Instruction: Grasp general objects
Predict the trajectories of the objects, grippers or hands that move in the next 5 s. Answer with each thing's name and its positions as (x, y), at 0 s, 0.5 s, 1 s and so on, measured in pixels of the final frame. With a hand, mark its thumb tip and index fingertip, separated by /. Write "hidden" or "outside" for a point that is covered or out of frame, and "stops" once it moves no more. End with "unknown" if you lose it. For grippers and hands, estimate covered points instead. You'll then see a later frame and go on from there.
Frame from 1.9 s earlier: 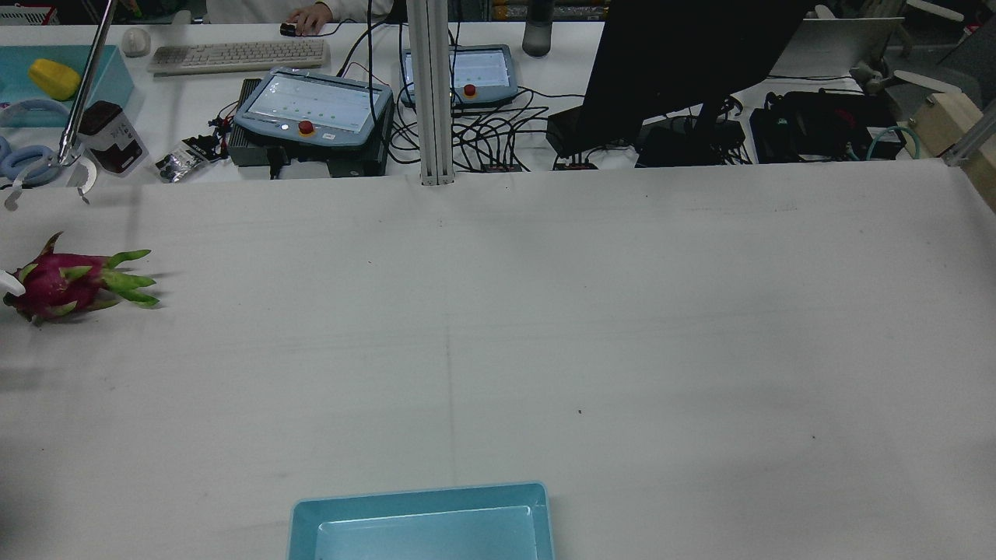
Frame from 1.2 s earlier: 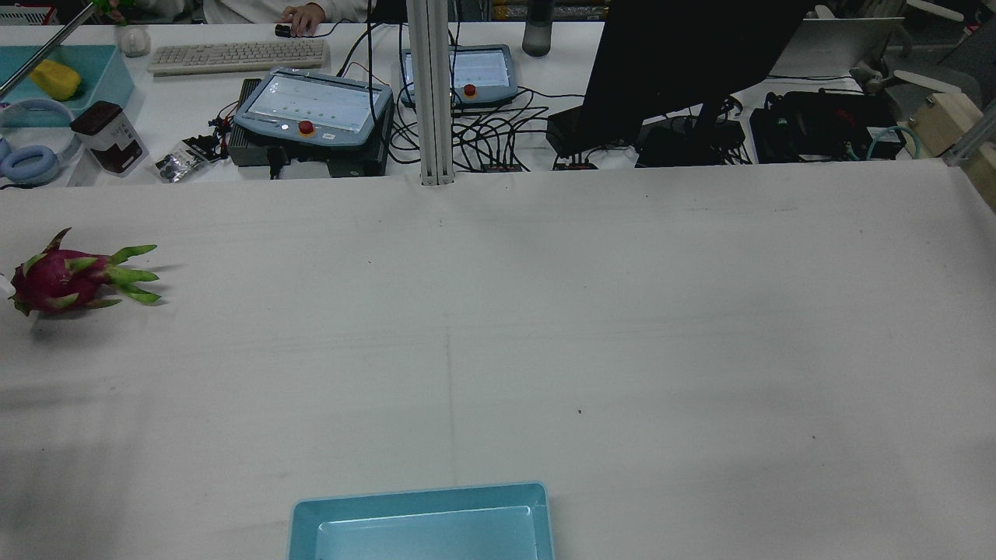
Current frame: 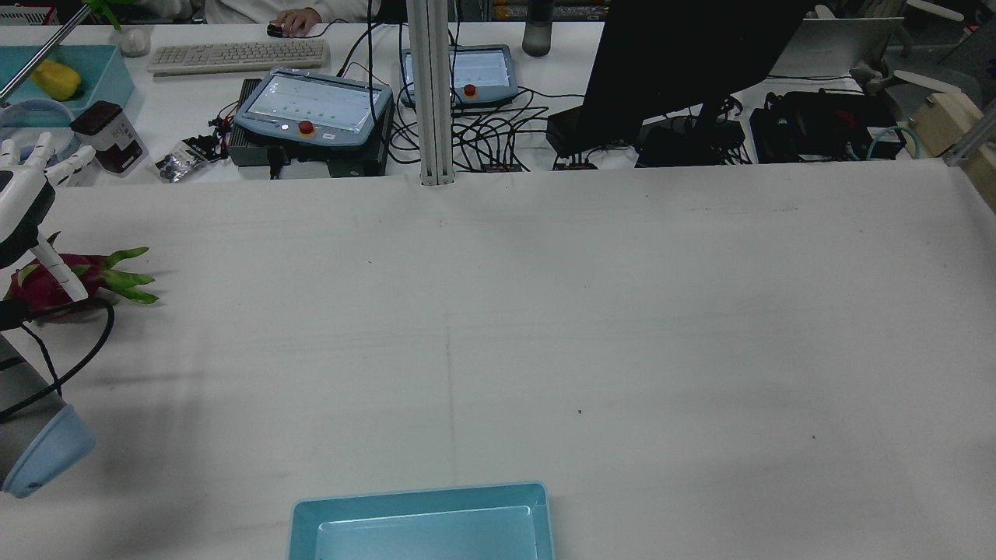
white five-fingered robot hand: (82, 297)/(92, 151) (89, 309)/(97, 172) (97, 317)/(105, 184) (102, 321)/(106, 196) (103, 329)/(99, 224) (97, 333)/(89, 241) (96, 340)/(97, 221) (103, 348)/(107, 220) (104, 346)/(104, 220) (103, 342)/(90, 214) (99, 342)/(81, 214)

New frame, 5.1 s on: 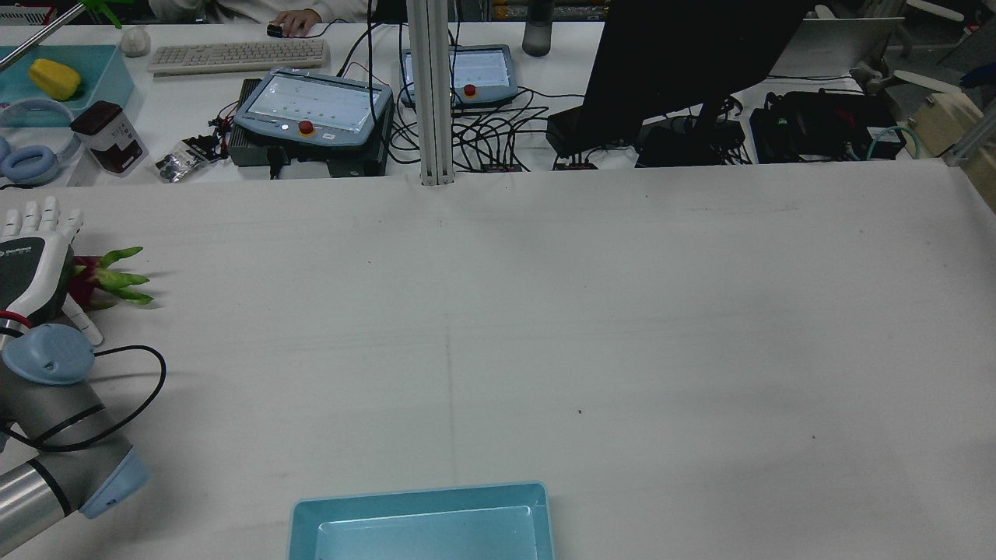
pink dragon fruit: (64, 283) (58, 283) (54, 285) (54, 282) (59, 272) (63, 262) (72, 237) (92, 214) (184, 179) (235, 198) (360, 295)
white five-fingered robot hand: (98, 342)/(79, 215) (97, 344)/(81, 247) (97, 344)/(81, 260) (100, 337)/(80, 262) (108, 321)/(76, 254) (116, 305)/(73, 245) (137, 270)/(88, 206) (156, 242)/(121, 169) (213, 221)/(207, 143) (247, 246)/(252, 163) (340, 361)/(376, 266)

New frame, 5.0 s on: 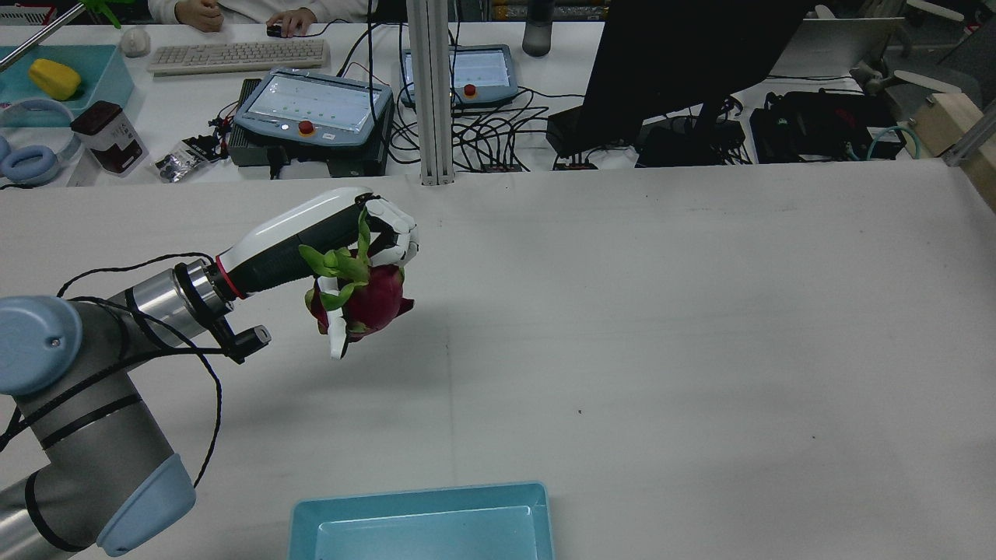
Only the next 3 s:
pink dragon fruit: (358, 291) (406, 374) (466, 510) (481, 554) hidden hidden hidden
white five-fingered robot hand: (338, 356)/(373, 261) (375, 450)/(425, 346) (432, 551)/(491, 484) (450, 558)/(506, 529) (462, 558)/(544, 556) (461, 558)/(562, 558) (447, 558)/(547, 523)

